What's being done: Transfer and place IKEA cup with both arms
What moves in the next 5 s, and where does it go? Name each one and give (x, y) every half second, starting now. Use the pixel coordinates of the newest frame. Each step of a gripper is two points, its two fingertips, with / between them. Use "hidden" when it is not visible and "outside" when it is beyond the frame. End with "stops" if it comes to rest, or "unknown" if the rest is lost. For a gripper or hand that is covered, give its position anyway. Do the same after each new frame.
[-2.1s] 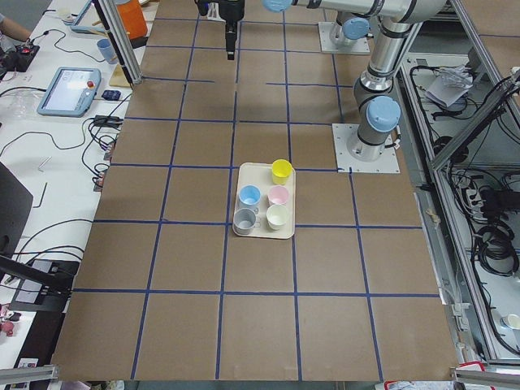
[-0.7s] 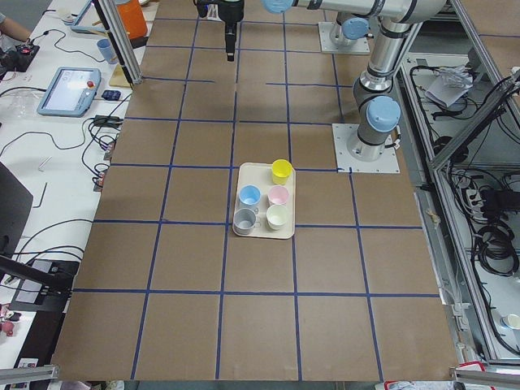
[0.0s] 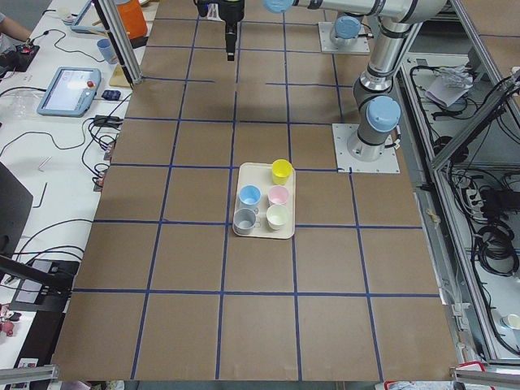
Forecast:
robot's right gripper: outside outside outside outside outside outside outside (239, 0)/outside stops

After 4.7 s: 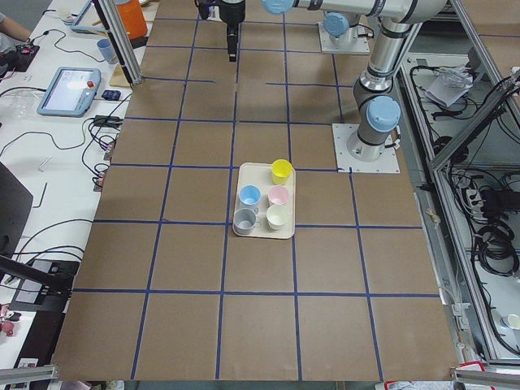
robot's right gripper: outside outside outside (237, 1)/outside (235, 0)/outside outside (231, 0)/outside (230, 0)/outside (231, 1)/outside outside outside

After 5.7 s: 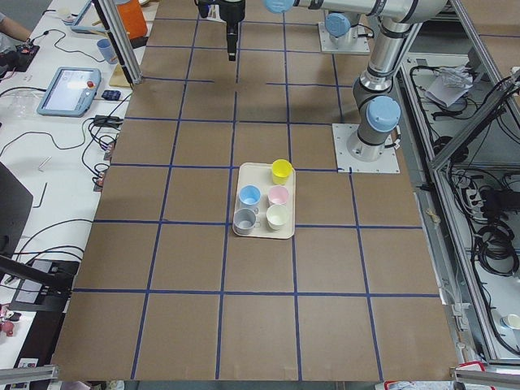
robot's left gripper: (232, 61)/(233, 44) (232, 60)/(232, 43) (227, 54)/(224, 29) (223, 31)/outside (223, 10)/outside (224, 2)/outside outside outside outside outside outside

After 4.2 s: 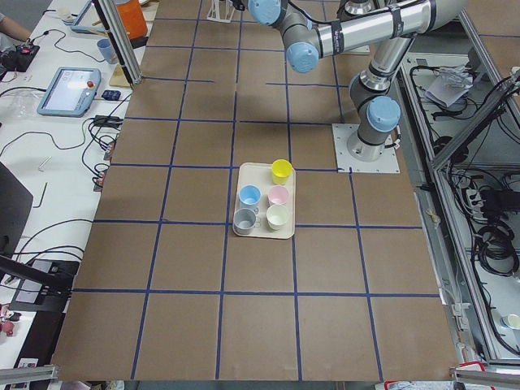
light blue cup: hidden hidden hidden hidden hidden hidden (232, 72) (241, 125) (244, 145) (245, 156) (246, 167)
robot's left gripper: outside outside outside outside outside (221, 12)/(221, 11) (230, 69)/(230, 68) (246, 123)/(246, 123) (248, 156)/(248, 155) (248, 160)/(248, 159) (250, 163)/(250, 161)
robot's right gripper: outside outside outside outside outside outside outside (245, 0)/outside outside stops

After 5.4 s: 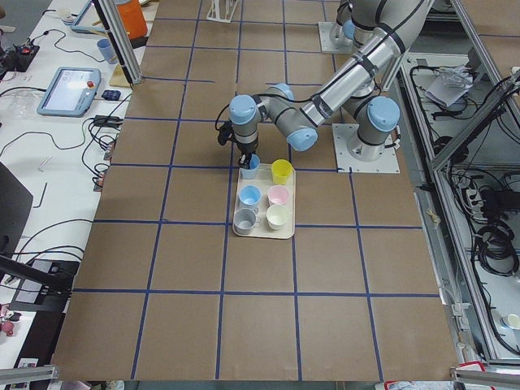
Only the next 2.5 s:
robot's left gripper: (248, 168)/(253, 155) (241, 150)/(246, 130) (226, 90)/(228, 71) (233, 62)/(233, 47) (243, 61)/(243, 45) (241, 61)/(241, 45)

